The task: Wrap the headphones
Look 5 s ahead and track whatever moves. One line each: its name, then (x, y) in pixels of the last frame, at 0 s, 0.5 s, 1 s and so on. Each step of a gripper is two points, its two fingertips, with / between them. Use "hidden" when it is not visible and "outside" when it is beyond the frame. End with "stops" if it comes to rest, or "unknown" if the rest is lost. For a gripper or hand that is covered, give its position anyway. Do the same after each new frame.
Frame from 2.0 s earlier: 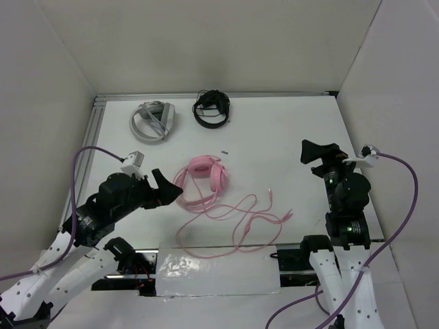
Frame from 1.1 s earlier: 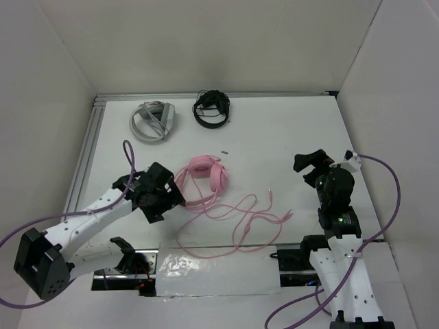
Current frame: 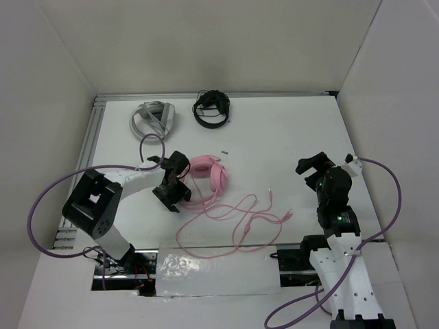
pink wired headphones: (203, 180) (209, 174) (218, 131) (217, 104) (212, 113) (206, 107) (199, 97) (195, 103) (197, 134) (180, 125) (166, 96)
robot's left gripper: (177, 211)/(188, 202) (184, 194)/(185, 193) (185, 130)/(187, 129) (181, 96)/(183, 96) (175, 110)/(177, 110) (170, 107)/(172, 107) (164, 97)/(166, 96) (159, 96)/(161, 96) (169, 146)/(171, 146) (153, 142)/(154, 141) (141, 116)/(142, 115)
robot's right gripper: (301, 159)/(318, 174) (297, 160)/(314, 175) (277, 162)/(295, 166) (227, 184)/(248, 175) (245, 166)/(268, 164) (238, 186)/(258, 175) (229, 198)/(246, 187) (244, 180)/(244, 180) (295, 142)/(295, 142) (304, 149)/(304, 149) (264, 178)/(264, 178)

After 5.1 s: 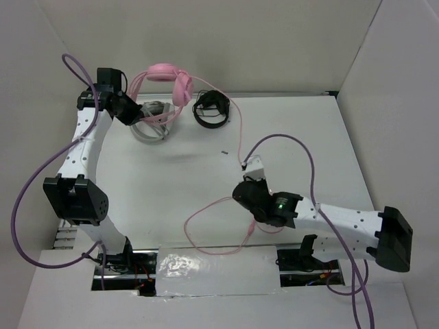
pink wired headphones: (163, 90) (160, 83) (174, 88) (214, 123) (224, 159) (223, 152) (211, 132) (214, 138) (218, 159) (212, 152) (220, 168)
robot's left gripper: (142, 118)/(143, 116) (140, 109)/(141, 108) (151, 109)/(152, 107) (183, 132)/(185, 132) (197, 148)/(199, 148) (197, 142)/(199, 142) (181, 142)/(182, 142) (188, 149)/(189, 148) (187, 159)/(188, 159) (184, 156)/(186, 156) (192, 165)/(194, 165)
robot's right gripper: (252, 184)/(252, 184) (217, 213)/(217, 213) (200, 214)/(200, 214) (203, 187)/(203, 187) (241, 137)/(241, 137) (232, 150)/(232, 150) (237, 158)/(237, 158) (230, 151)/(230, 151) (236, 135)/(236, 135) (238, 143)/(238, 143) (250, 129)/(250, 129)

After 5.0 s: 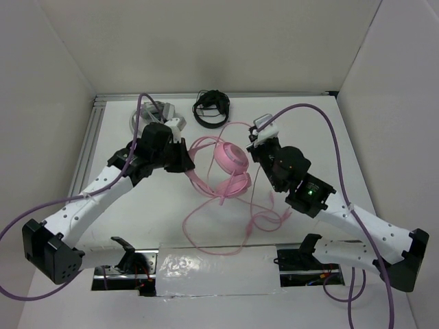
pink wired headphones: (220, 169) (223, 194) (220, 190) (222, 166) (223, 120) (214, 88) (191, 91) (203, 143) (211, 152) (221, 168) (229, 180)
robot's left gripper: (192, 165)/(194, 165) (200, 179)/(201, 180) (193, 172)/(194, 173) (191, 146)/(192, 147) (186, 96)/(188, 97) (172, 61)/(174, 61) (153, 97)/(155, 96) (172, 148)/(173, 147) (178, 155)/(180, 155) (188, 168)/(190, 168) (198, 175)/(199, 176)
robot's right gripper: (251, 128)/(251, 128) (249, 117)/(249, 117) (266, 127)/(266, 127) (236, 149)/(237, 149) (208, 174)/(209, 173) (208, 203)/(208, 203) (220, 201)/(220, 201) (241, 162)/(241, 162) (241, 151)/(241, 151) (270, 114)/(271, 114) (278, 73)/(282, 72)

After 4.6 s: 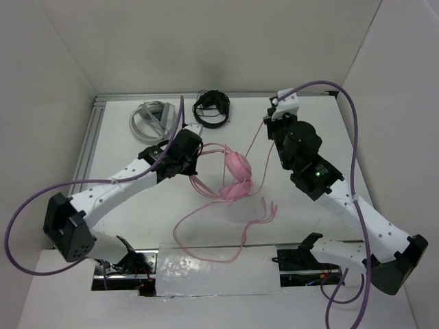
pink wired headphones: (224, 172) (230, 181) (235, 189) (238, 184) (241, 177) (244, 140) (241, 124) (229, 129) (230, 106) (232, 81) (216, 75)
robot's left gripper: (190, 166)/(192, 166) (199, 177)/(201, 177) (204, 182)/(205, 182) (211, 176)/(213, 177) (210, 148)/(211, 149) (213, 91)/(215, 92) (207, 81)/(209, 83) (193, 88)/(195, 89) (190, 85)/(192, 87) (181, 45)/(184, 46) (173, 46)/(175, 46)
robot's right gripper: (272, 108)/(274, 108) (275, 71)/(278, 71) (262, 72)/(262, 72) (261, 73)/(262, 72) (234, 117)/(234, 117) (204, 152)/(204, 151) (179, 179)/(180, 177) (169, 138)/(170, 137) (161, 122)/(162, 122) (176, 184)/(176, 184) (202, 196)/(202, 196)

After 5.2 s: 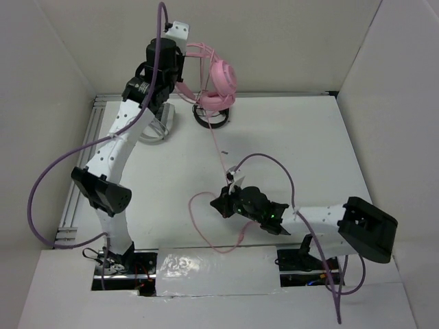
pink wired headphones: (208, 79) (204, 100) (212, 140) (225, 172) (234, 188) (237, 192) (233, 186) (226, 148) (208, 105) (174, 86) (174, 103)
robot's left gripper: (170, 62)/(172, 63) (171, 102)/(173, 101) (174, 144)/(175, 144) (190, 168)/(192, 169) (205, 181)/(207, 181) (209, 183)/(210, 184) (206, 163)/(207, 164) (196, 116)/(197, 117) (173, 76)/(175, 77) (130, 65)/(132, 65) (138, 105)/(140, 105)
robot's right gripper: (211, 202)/(211, 202) (214, 205)/(214, 205) (230, 168)/(230, 168) (264, 129)/(264, 129) (263, 98)/(265, 98) (250, 98)/(250, 98) (220, 131)/(220, 131) (185, 157)/(185, 156) (184, 194)/(185, 194) (204, 215)/(204, 215) (208, 207)/(208, 207)

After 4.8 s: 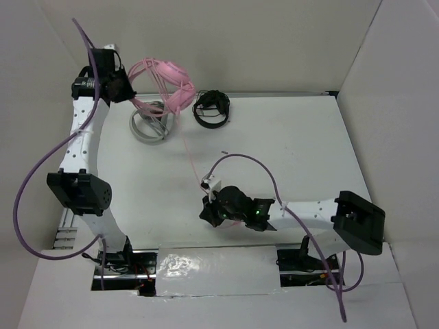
pink wired headphones: (164, 87) (189, 125) (212, 160) (231, 189) (232, 196) (229, 197) (232, 188) (231, 177) (228, 169) (225, 163) (220, 159)
robot's left gripper: (131, 94)/(132, 94) (159, 136)/(161, 135) (180, 163)/(181, 163) (204, 174)/(206, 175) (206, 177)/(208, 178) (202, 177)/(203, 178) (206, 175)/(208, 176) (204, 137)/(205, 138) (201, 129)/(202, 130) (197, 120)/(198, 122) (191, 114)/(193, 115)
robot's right gripper: (200, 215)/(200, 215) (230, 182)/(230, 182) (245, 162)/(245, 162) (255, 137)/(255, 137) (255, 138)/(255, 138) (263, 133)/(263, 133) (243, 147)/(244, 147) (212, 147)/(213, 146) (198, 156)/(199, 153) (199, 162)/(202, 157) (198, 163)/(199, 160)

